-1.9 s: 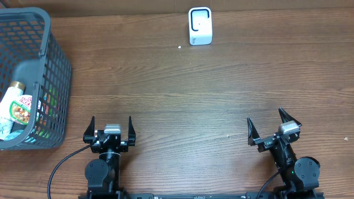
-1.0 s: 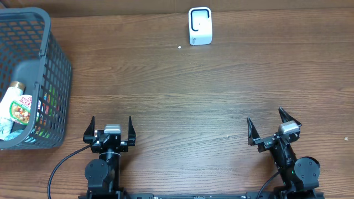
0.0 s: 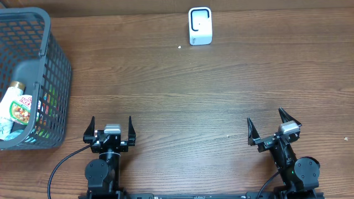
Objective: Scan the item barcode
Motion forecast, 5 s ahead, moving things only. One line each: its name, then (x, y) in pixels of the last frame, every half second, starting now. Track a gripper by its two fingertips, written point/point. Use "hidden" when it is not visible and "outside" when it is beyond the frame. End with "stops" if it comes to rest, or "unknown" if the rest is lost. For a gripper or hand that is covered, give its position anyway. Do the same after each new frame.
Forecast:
robot's left gripper: (96, 118)/(127, 118) (97, 118)/(127, 118) (99, 119)/(129, 118) (93, 86)/(126, 85) (100, 53)/(130, 47) outside/(5, 75) outside/(7, 91) (3, 126)/(19, 100) (17, 125)/(34, 101) (14, 115)/(31, 92) (11, 111)/(28, 87)

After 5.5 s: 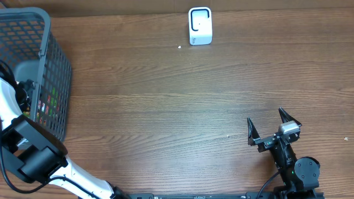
cup noodles: (28, 109) (28, 109) (25, 98) (37, 47) (106, 43) (167, 79) (180, 93) (179, 91) (170, 106) (163, 117) (168, 109)
robot's left gripper: (22, 118)/(40, 97) (31, 115)/(37, 107) (24, 103)/(26, 99) (15, 61)/(18, 57) (111, 42)/(115, 42) (166, 91)/(169, 91) (157, 96)/(177, 100) (172, 66)/(178, 66) (177, 82)/(178, 82) (160, 53)/(176, 52) (24, 79)/(55, 54)

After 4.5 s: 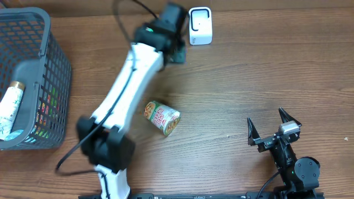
cup noodles: (163, 117) (168, 109) (167, 110) stops
colorful candy bag: (45, 109) (45, 109) (46, 109) (46, 109) (47, 108) (45, 107) (35, 101) (16, 83) (84, 49) (176, 60) (204, 71)
robot's left gripper: (160, 53)/(176, 52) (24, 79)/(55, 54) outside/(15, 88) (14, 111)/(34, 86) (27, 113)/(49, 92) (43, 119)/(61, 102) (57, 113)/(57, 113) (9, 73)/(9, 73) (78, 34)/(78, 34) (190, 47)/(190, 47) (205, 67)/(219, 70)

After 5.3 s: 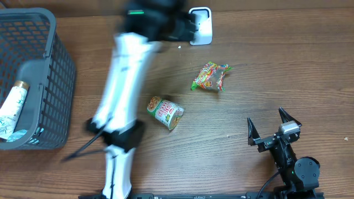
teal packet: (25, 135) (25, 135) (25, 135) (25, 135) (25, 135) hidden (32, 69) (157, 24) (227, 49) (244, 73) (239, 80)
robot's left gripper: (173, 33)/(195, 32) (6, 60)/(31, 36) outside/(5, 97) (7, 134)/(16, 111) (30, 147)/(39, 127) (42, 130)/(42, 129) (15, 64)/(16, 64) (160, 35)/(161, 35) (228, 62)/(229, 62) (244, 85)/(245, 85) (234, 75)/(251, 78)

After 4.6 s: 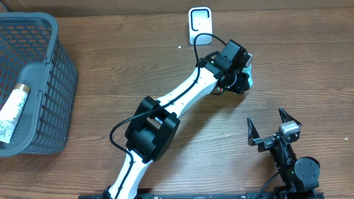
teal packet: (245, 77) (238, 81) stops
white tube with gold cap: (12, 113) (12, 113) (12, 113) (12, 113) (12, 113) (12, 113) (13, 113) (15, 113) (16, 113) (21, 92) (27, 65)
robot's left gripper: (242, 85)/(247, 86) (228, 58)/(246, 61) (78, 19)/(95, 8) outside outside/(15, 85) (6, 109)/(27, 98) (1, 109)/(27, 101) outside/(22, 100) (10, 113)/(34, 109) (22, 109)/(22, 109) (27, 62)/(27, 62)

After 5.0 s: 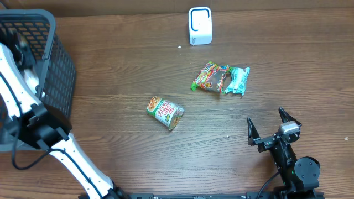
cup noodles: (166, 113) (166, 113) (166, 113) (171, 114) (175, 114) stops
white tube with gold cap: (27, 65) (29, 28) (97, 34) (120, 61) (142, 87) stops
robot's left gripper: (27, 62)/(27, 62) (22, 12)/(22, 12) (99, 27)/(99, 27) (133, 65)/(133, 65) (139, 82)/(147, 81) (127, 62)/(147, 60) (95, 63)/(125, 64) (89, 68)/(125, 70) (81, 68)/(118, 68) (9, 97)/(42, 77) (5, 102)/(36, 80)

